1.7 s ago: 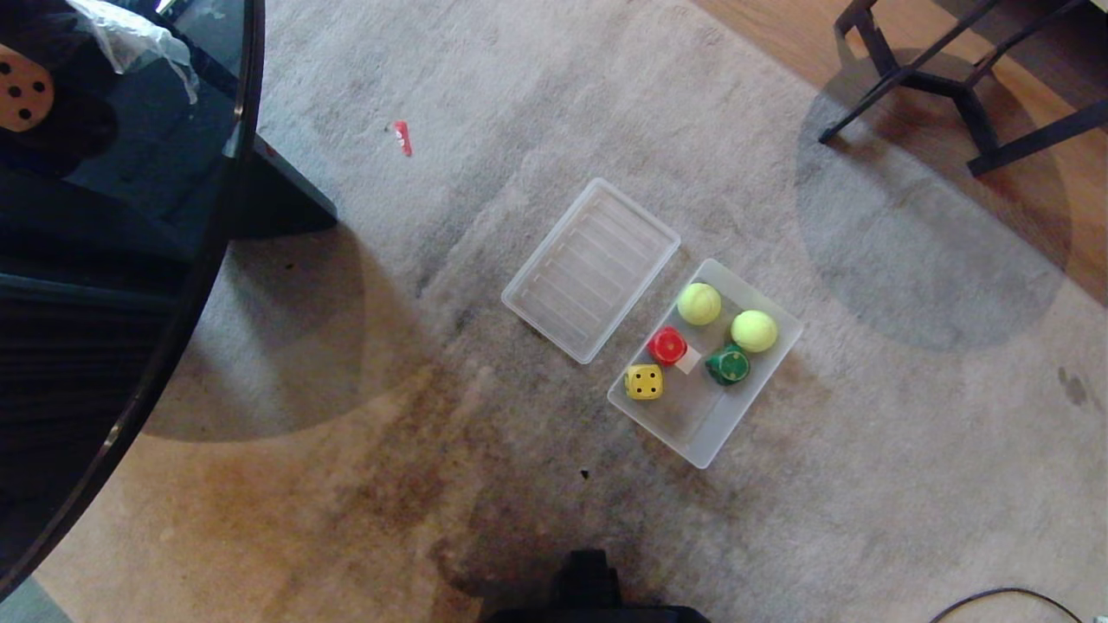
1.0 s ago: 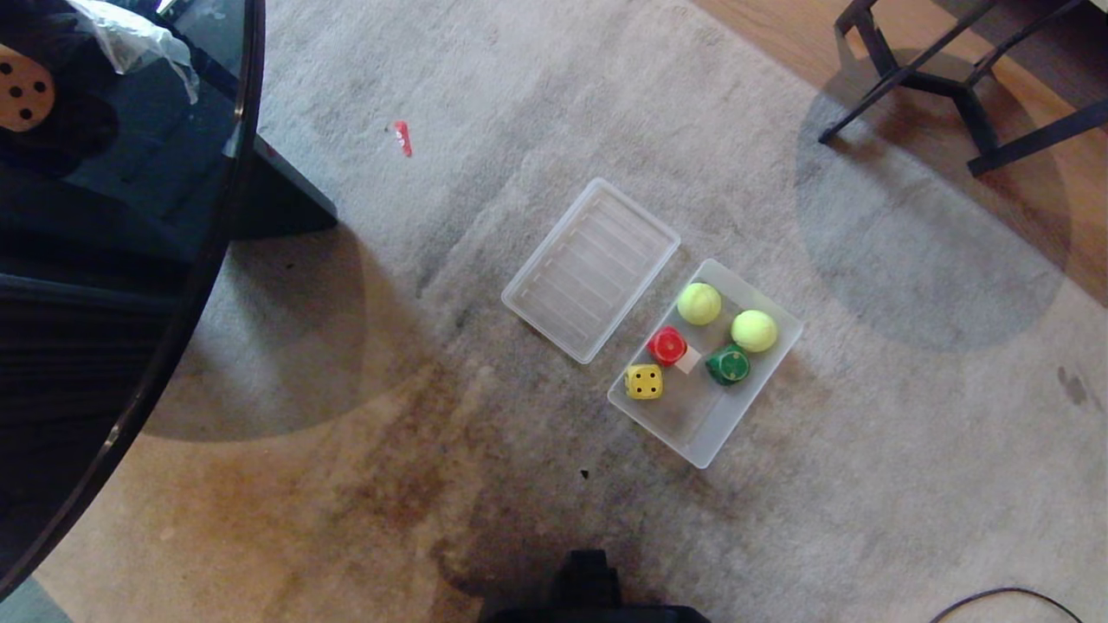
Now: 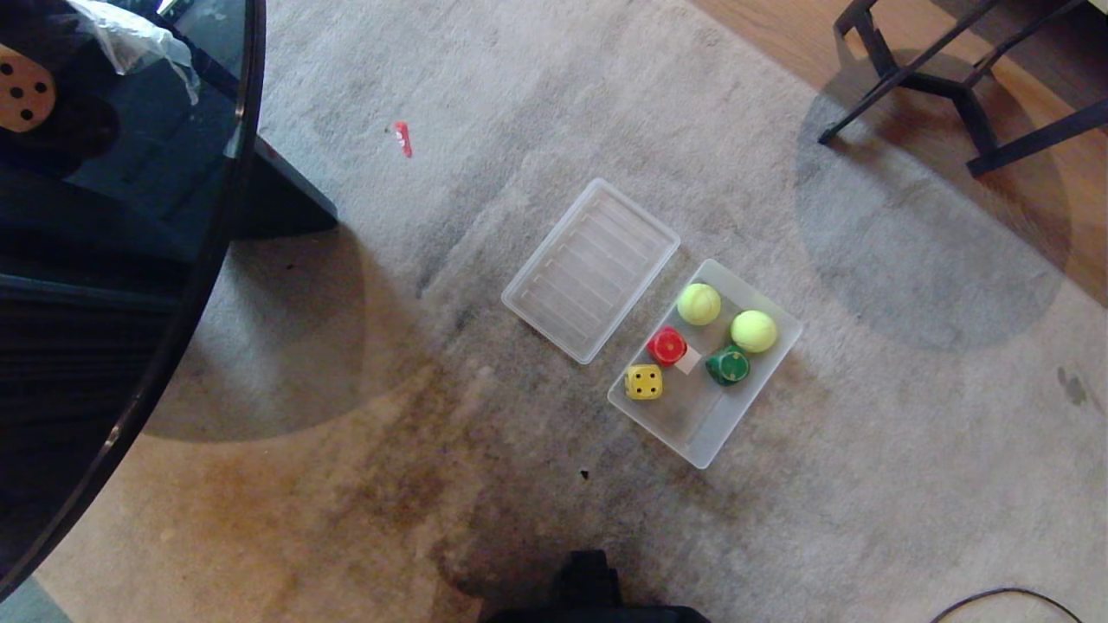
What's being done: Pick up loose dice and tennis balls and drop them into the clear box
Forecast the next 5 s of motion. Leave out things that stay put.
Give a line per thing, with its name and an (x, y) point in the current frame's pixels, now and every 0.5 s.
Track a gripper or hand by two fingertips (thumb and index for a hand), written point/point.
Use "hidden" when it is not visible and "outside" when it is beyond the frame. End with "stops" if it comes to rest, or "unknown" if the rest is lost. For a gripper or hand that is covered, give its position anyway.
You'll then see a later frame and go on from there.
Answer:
wooden die with black dots: (5, 87) (29, 96) (54, 106) (135, 146) (204, 183) (252, 215) (287, 246) (315, 273) (337, 299) (354, 325) (366, 348)
tall dark chair: hidden hidden hidden hidden hidden hidden (234, 0) (279, 11) (303, 50) (320, 100) (335, 143)
hand on the right: outside outside outside outside outside outside outside outside outside (352, 54)/(361, 59) (368, 89)/(376, 94)

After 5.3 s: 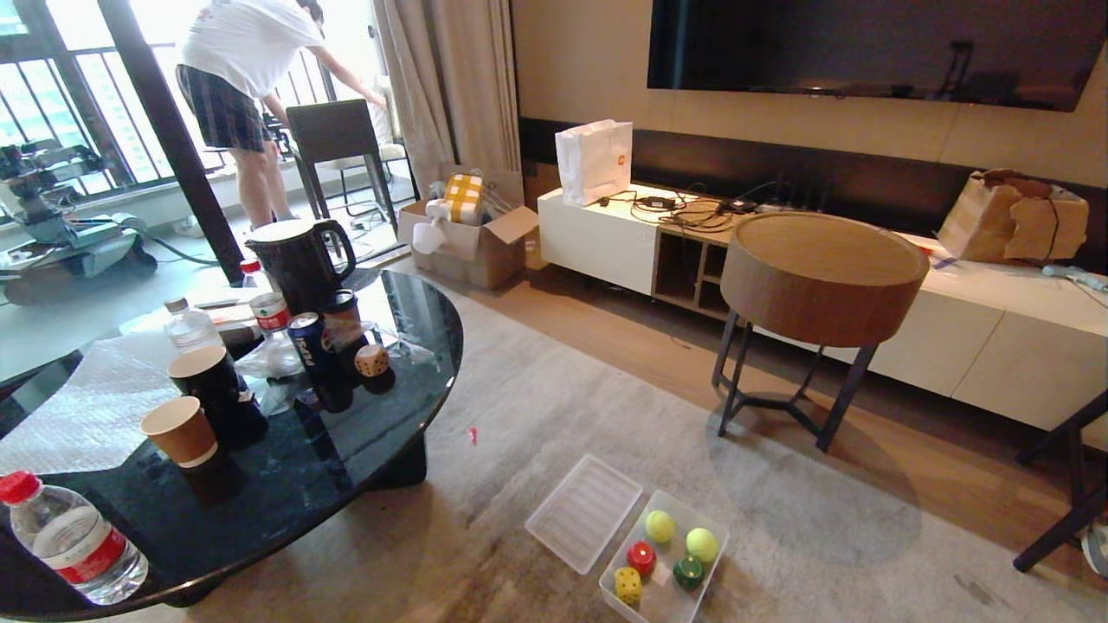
wooden die with black dots: (372, 360) (382, 360) (494, 340) (609, 330) (692, 334) (723, 343) (734, 361) (754, 396) (778, 436) (788, 452) (788, 452)
tall dark chair: (343, 166) (353, 169) (479, 155) (606, 146) (698, 146) (730, 148) (735, 151) (744, 157) (749, 164) stops
hand on the right: (376, 107)/(384, 113) (386, 122)/(394, 129) (511, 116)/(518, 124) (644, 116)/(649, 124) (743, 120)/(747, 128) (774, 93)/(779, 100) (779, 64)/(786, 69) (792, 95)/(799, 100) (778, 95)/(786, 99) (764, 88)/(776, 89) (751, 100)/(764, 101)

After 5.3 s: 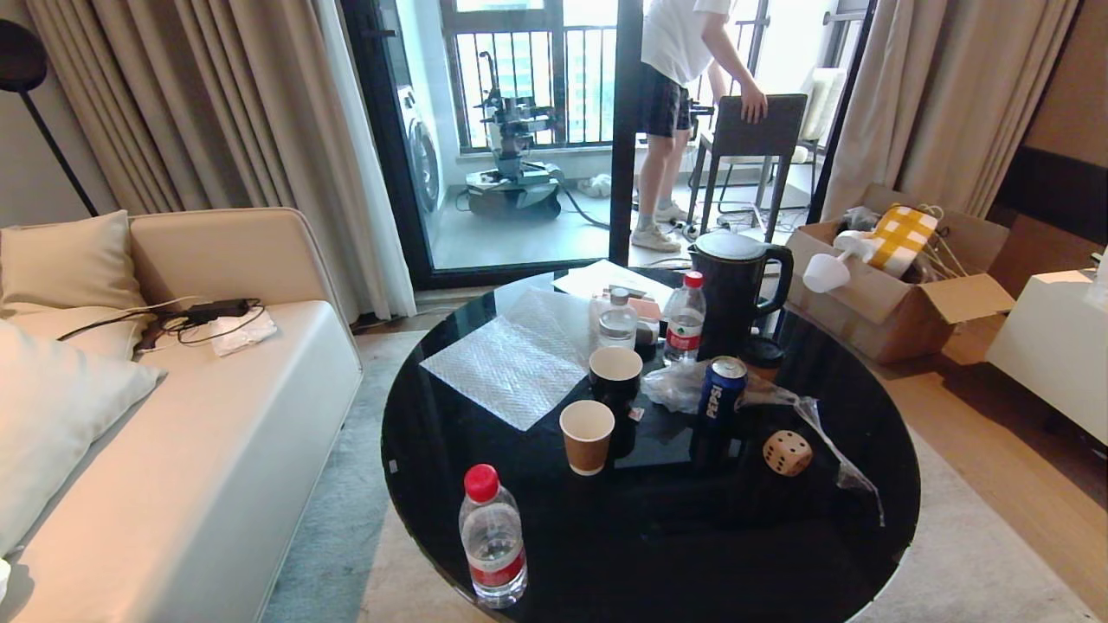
wooden die with black dots: (788, 452) (799, 440) (811, 430) (820, 424) (829, 418) stops
tall dark chair: (751, 166) (754, 101) (753, 37) (750, 23) (746, 8) (752, 1) (813, 10) (869, 18) (928, 31) (994, 49) (1047, 80)
hand on the right: (744, 116)/(757, 121) (748, 93)/(760, 99) outside outside outside outside outside outside outside outside outside
robot's right gripper: outside outside outside outside outside outside (1062, 468)/(1064, 468) (947, 385)/(949, 385) (875, 375)/(926, 377) (833, 409)/(895, 405) (803, 400)/(864, 394)

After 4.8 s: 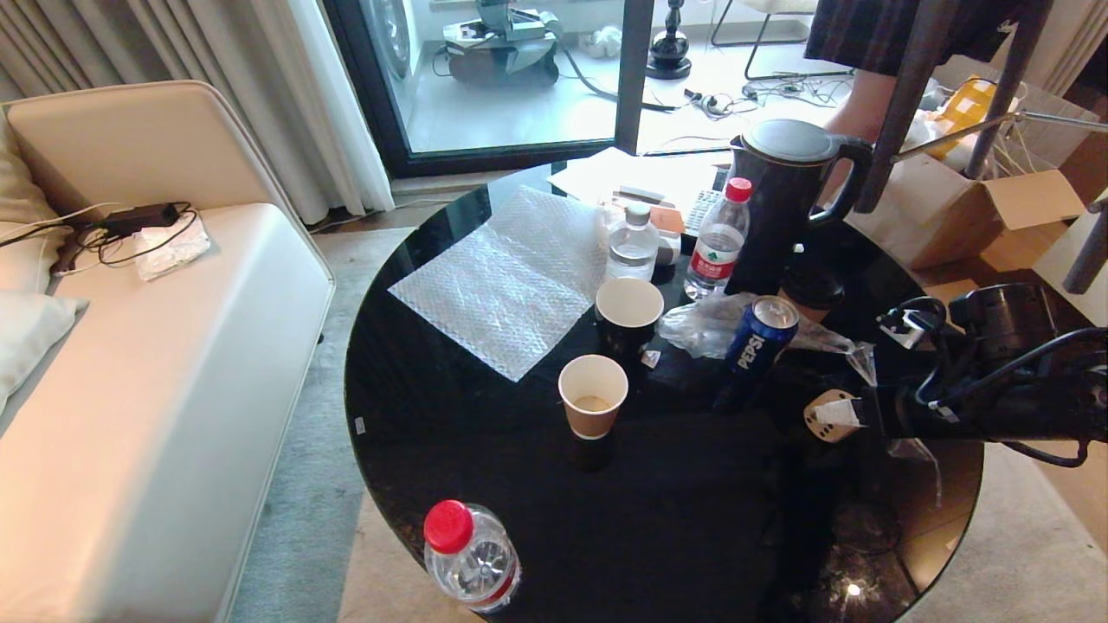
wooden die with black dots: (834, 415) (834, 415) (834, 415) (862, 450) stops
tall dark chair: (1021, 61) (1086, 109) (1105, 199) hidden (1091, 505) hidden hidden hidden hidden hidden hidden
robot's right gripper: (816, 413)/(878, 409) (795, 397)/(856, 390) (802, 394)/(845, 389) (828, 389)/(829, 389) (838, 382)/(849, 381) (851, 411)/(900, 401) (847, 435)/(913, 417) (841, 454)/(902, 423) (837, 458)/(897, 425) (835, 464)/(895, 431) (842, 462)/(883, 438)

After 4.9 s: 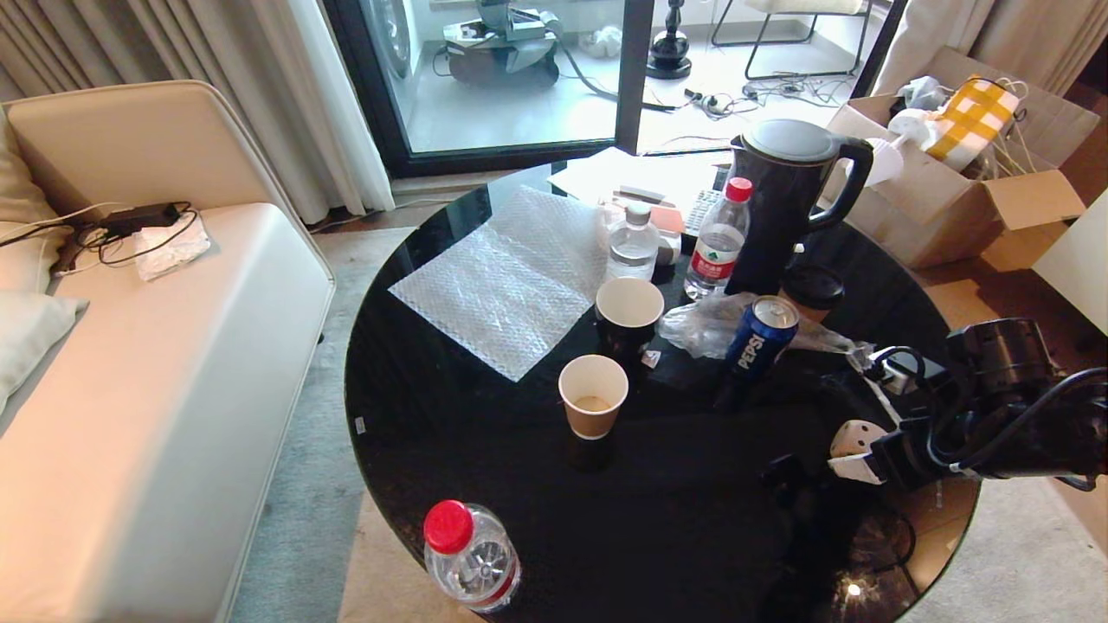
wooden die with black dots: (862, 450) (859, 444) (871, 433) (910, 427) (973, 442) (1039, 514) (1105, 621) hidden hidden hidden hidden
robot's right gripper: (836, 464)/(890, 434) (847, 463)/(877, 444) (860, 446)/(891, 427) (889, 434)/(925, 418) (931, 434)/(974, 423) (1046, 540)/(1103, 530) outside outside outside stops

